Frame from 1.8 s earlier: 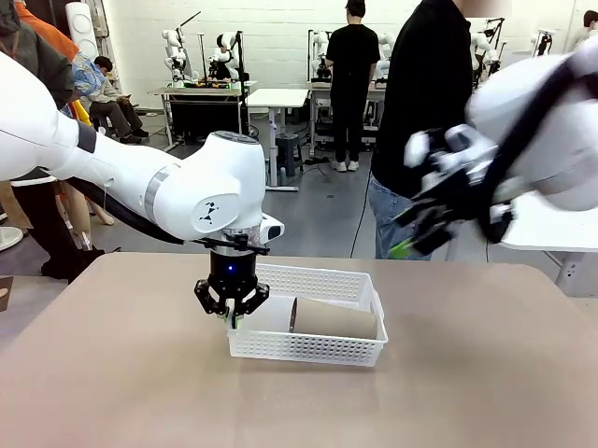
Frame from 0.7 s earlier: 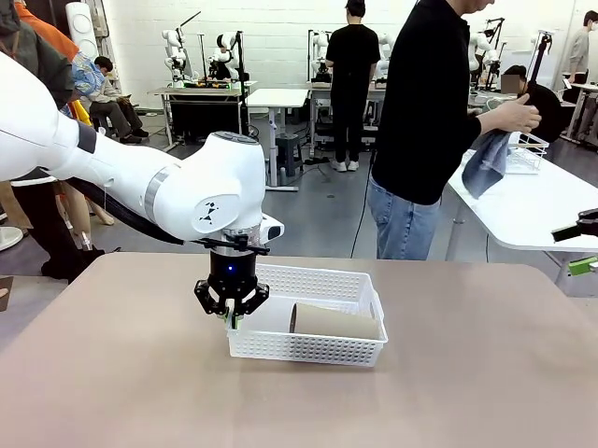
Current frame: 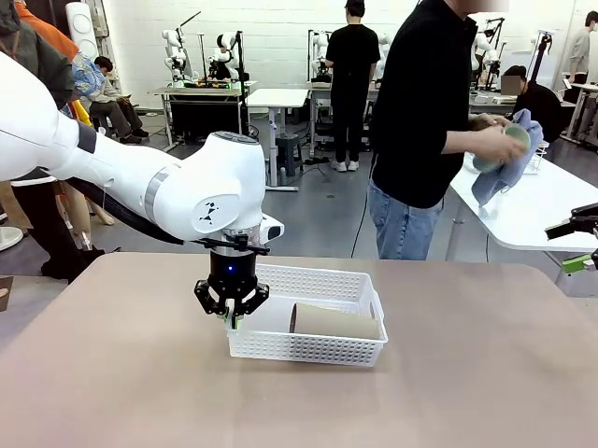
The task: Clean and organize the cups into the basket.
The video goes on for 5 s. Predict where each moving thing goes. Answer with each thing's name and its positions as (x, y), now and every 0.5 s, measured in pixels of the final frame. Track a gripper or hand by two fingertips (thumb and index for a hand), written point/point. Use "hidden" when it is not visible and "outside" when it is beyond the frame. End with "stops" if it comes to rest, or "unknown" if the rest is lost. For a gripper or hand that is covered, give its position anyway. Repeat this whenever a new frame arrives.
mint green cup: (502, 147) (461, 291) (459, 300) (458, 308) stops
blue cloth: (508, 157) (500, 163) (491, 159) (481, 154) (487, 149) (493, 144) (499, 139) (508, 140) (516, 127) stops
hand on the left: (505, 127)/(525, 146) (471, 245)/(448, 275) (486, 185)/(478, 209) (502, 124)/(508, 142) (506, 113)/(511, 128) (509, 102)/(513, 114) (513, 91)/(516, 101) (516, 94)/(522, 107) (510, 94)/(518, 104) (511, 98)/(519, 108) (509, 101)/(518, 111)
hand on the right: (505, 119)/(514, 126) (514, 137)/(510, 132) (502, 126)/(502, 128) (490, 114)/(493, 124) outside outside outside outside (504, 90)/(511, 97) (511, 92)/(516, 99) outside
robot's right gripper: (547, 236)/(562, 266) (548, 236)/(563, 266) (547, 236)/(563, 266) (542, 254)/(560, 286) (530, 283)/(551, 317) (509, 306)/(529, 338) (494, 309)/(513, 339) (491, 308)/(509, 338) (488, 313)/(507, 341) (498, 295)/(516, 317) (481, 298)/(499, 323)

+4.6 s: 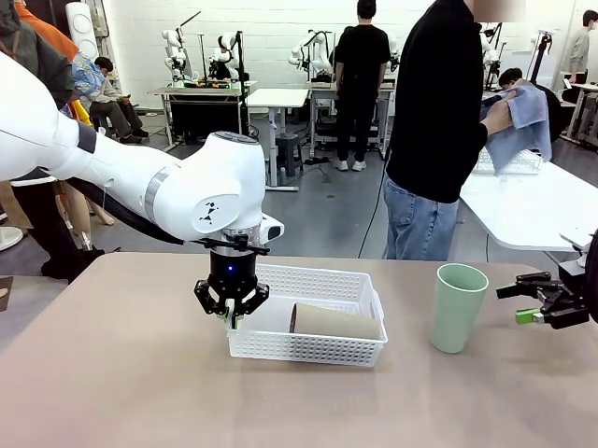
mint green cup: (458, 308) (458, 308) (458, 308) (455, 308) (452, 309) (449, 303) (452, 276) (454, 248) (458, 228) (430, 229) (352, 260)
blue cloth: (516, 129) (516, 129) (517, 130) (515, 129) (512, 128) (510, 128) (512, 131) (514, 133) (514, 138) (506, 142) hidden
hand on the right: (513, 92)/(517, 99) outside outside outside outside (511, 96)/(514, 104) outside outside (499, 104)/(507, 111) (491, 104)/(500, 113) (495, 100)/(504, 108)
robot's right gripper: (499, 294)/(516, 317) (476, 299)/(494, 325) (464, 306)/(483, 332) (456, 308)/(475, 334) (440, 311)/(458, 337) (426, 319)/(438, 337) (426, 308)/(439, 331) (431, 262)/(434, 280) (437, 236)/(436, 253) (420, 242)/(420, 263) (356, 268)/(355, 292)

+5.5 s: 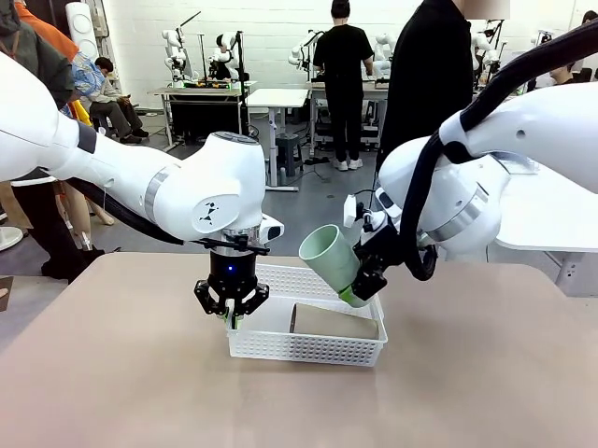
mint green cup: (337, 266) (330, 273) (325, 271) (327, 271) (325, 290) (326, 297) stops
brown cup: hidden hidden hidden hidden hidden hidden hidden (497, 130) (493, 176) (472, 268) (460, 303)
blue cloth: hidden hidden hidden hidden hidden (491, 163) (497, 154) (508, 149) (513, 156) (507, 164) (505, 164)
hand on the left: outside outside (505, 106)/(514, 116) (507, 109)/(515, 117) (501, 114)/(511, 121) outside (505, 109)/(518, 120) (513, 112)/(525, 122) (516, 159)/(513, 176) (495, 232)/(479, 249) (478, 259)/(446, 266)
hand on the right: outside outside outside outside outside outside outside (496, 111)/(507, 121) (510, 123)/(511, 131) (519, 134)/(515, 139) (519, 133)/(514, 138)
robot's right gripper: (343, 274)/(341, 297) (338, 279)/(339, 304) (334, 278)/(334, 303) (334, 276)/(333, 299) (340, 275)/(339, 302) (340, 273)/(338, 301) (363, 215)/(365, 239) (499, 222)/(525, 250) (527, 241)/(549, 265) (532, 245)/(550, 269) (532, 245)/(550, 268)

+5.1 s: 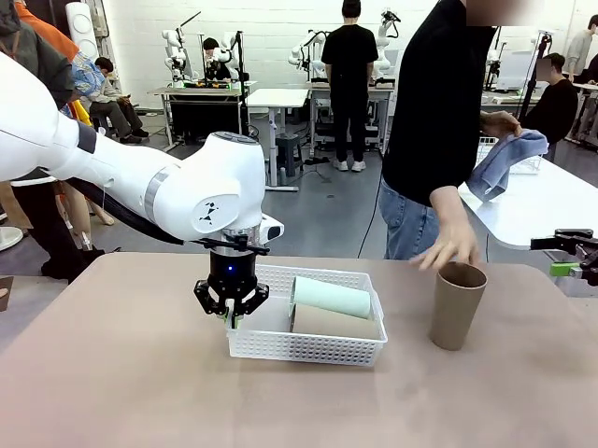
brown cup: (458, 306) (458, 306) (458, 306) (458, 306) (458, 306) (458, 306) (456, 307) (454, 308) (454, 308) (457, 305) (463, 278)
blue cloth: (505, 164) (500, 155) (477, 140) (480, 140) (486, 143) (494, 159) (521, 150) (546, 149) (541, 169) (521, 196) (520, 196)
hand on the left: (476, 262)/(439, 267) (520, 137)/(527, 149) (496, 102)/(504, 108) (499, 101)/(509, 109) (511, 106)/(519, 112) (533, 102)/(537, 110) (571, 115)/(577, 122) (578, 107)/(587, 118) (573, 139)/(577, 152) (563, 188)/(559, 203) (560, 200)/(555, 212)
hand on the right: (519, 133)/(514, 138) (510, 114)/(505, 123) (482, 100)/(491, 107) (485, 99)/(495, 107) (492, 103)/(501, 110) (511, 105)/(507, 113) (533, 92)/(530, 104) (532, 93)/(528, 103) outside outside outside
robot's right gripper: (532, 245)/(550, 268) (531, 246)/(550, 269) (498, 292)/(515, 317) (482, 309)/(497, 333) (468, 304)/(482, 329) (460, 305)/(476, 332) (452, 309)/(469, 337) (442, 311)/(459, 339) (432, 317)/(442, 335) (433, 314)/(444, 336) (441, 291)/(449, 312)

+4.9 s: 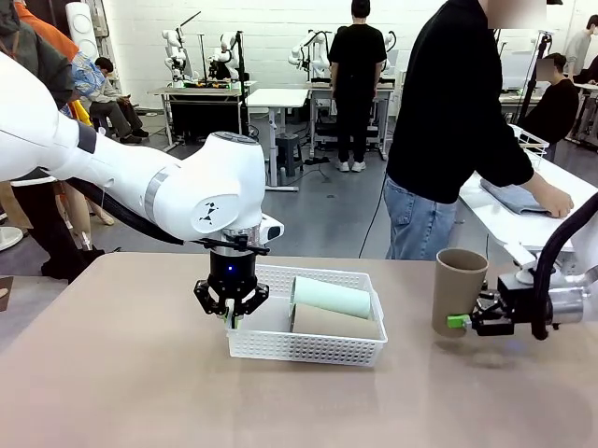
brown cup: (459, 292) (478, 220) (477, 224) (413, 228) (368, 264) (347, 271) (339, 275) (337, 278) (341, 278) (343, 285) (336, 290)
blue cloth: (519, 196) (523, 197) (525, 198) (531, 199) (542, 199) stops
hand on the left: (571, 203)/(564, 216) (519, 189)/(516, 199) (540, 192)/(536, 203) (560, 200)/(556, 210) (550, 197)/(553, 205) (520, 188)/(524, 195) (478, 213)/(475, 218) (451, 235)/(442, 237) (447, 238)/(436, 240) (456, 241)/(446, 243) (454, 249)/(444, 251)
robot's right gripper: (438, 299)/(447, 321) (457, 236)/(463, 252) (457, 237)/(463, 253) (413, 237)/(424, 262) (371, 275)/(381, 301) (357, 278)/(365, 302) (342, 281)/(349, 303) (347, 284)/(353, 305) (351, 284)/(356, 306) (352, 289)/(358, 313) (353, 288)/(359, 313)

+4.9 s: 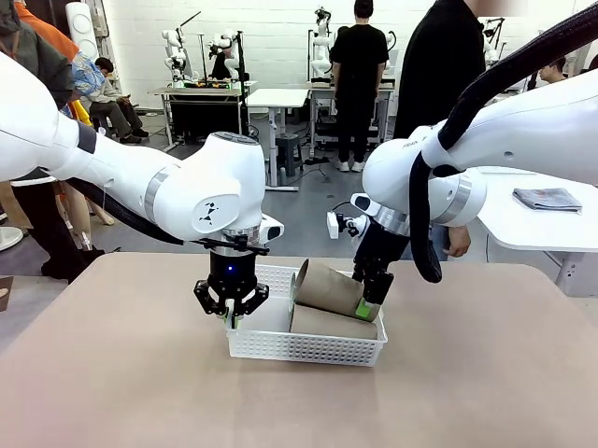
white perforated basket: (306, 315) (306, 315) (306, 315) (306, 315) (306, 315) (306, 315) (306, 315) (279, 305) (238, 291) (213, 279) (193, 271)
beige cup: (334, 327) (334, 327) (334, 327) (334, 327) (334, 327) (334, 327) (334, 327) (306, 317) (263, 302) (240, 289) (222, 281)
brown cup: (336, 290) (336, 290) (335, 290) (335, 290) (335, 290) (335, 290) (335, 290) (309, 282) (270, 269) (246, 259) (225, 251)
robot's left gripper: (233, 328)/(229, 328) (233, 328)/(229, 328) (233, 328)/(230, 328) (233, 328)/(230, 328) (233, 328)/(230, 328) (233, 328)/(230, 328) (233, 328)/(230, 328) (217, 320)/(214, 319) (167, 298)/(164, 298) (146, 286)/(143, 285) (129, 278)/(126, 278)
robot's right gripper: (353, 289)/(359, 313) (352, 256)/(358, 281) (473, 181)/(492, 210) (519, 230)/(538, 255) (520, 229)/(538, 255) (520, 229)/(538, 255) (519, 229)/(538, 255) (522, 239)/(540, 253) (560, 256)/(567, 245) outside outside

